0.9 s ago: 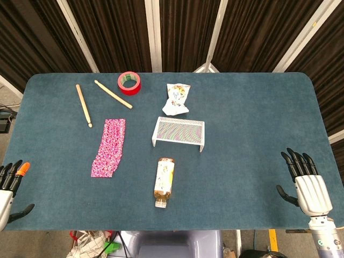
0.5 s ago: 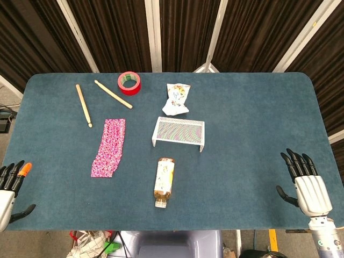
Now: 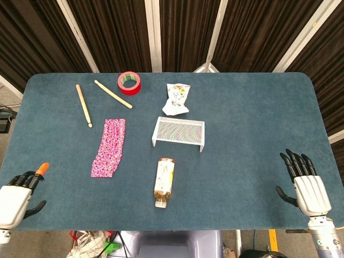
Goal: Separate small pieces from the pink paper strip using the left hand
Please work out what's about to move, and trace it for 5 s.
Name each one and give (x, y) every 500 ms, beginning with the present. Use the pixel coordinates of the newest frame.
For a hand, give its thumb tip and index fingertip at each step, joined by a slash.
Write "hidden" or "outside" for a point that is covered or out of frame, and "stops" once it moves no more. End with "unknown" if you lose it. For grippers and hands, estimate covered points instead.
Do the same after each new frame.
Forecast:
pink patterned card: (102, 170) (102, 170) (102, 170) (102, 170) (104, 171) (104, 175) (105, 189) (105, 197) stops
left robot hand: (46, 201)/(47, 163) (62, 188)/(72, 164) (78, 185)/(89, 166) (88, 184)/(97, 166) (93, 184)/(103, 167) (93, 190)/(103, 171) (92, 202)/(103, 184) (89, 202)/(100, 184) (87, 186)/(97, 168) (91, 181)/(100, 164) (91, 182)/(101, 165)
right robot hand: (277, 187)/(280, 153) (277, 187)/(281, 153) (279, 185)/(284, 152) (281, 185)/(286, 152) stops

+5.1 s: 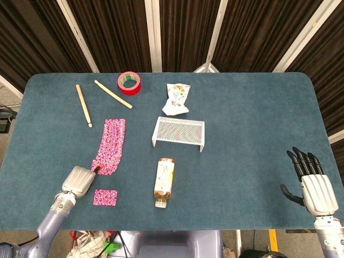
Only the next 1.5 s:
pink patterned card: (102, 167) (87, 168) (70, 169) (67, 169)
left robot hand: (91, 183)/(101, 165) (77, 184)/(87, 167) (62, 186)/(68, 168) (60, 195)/(67, 162)

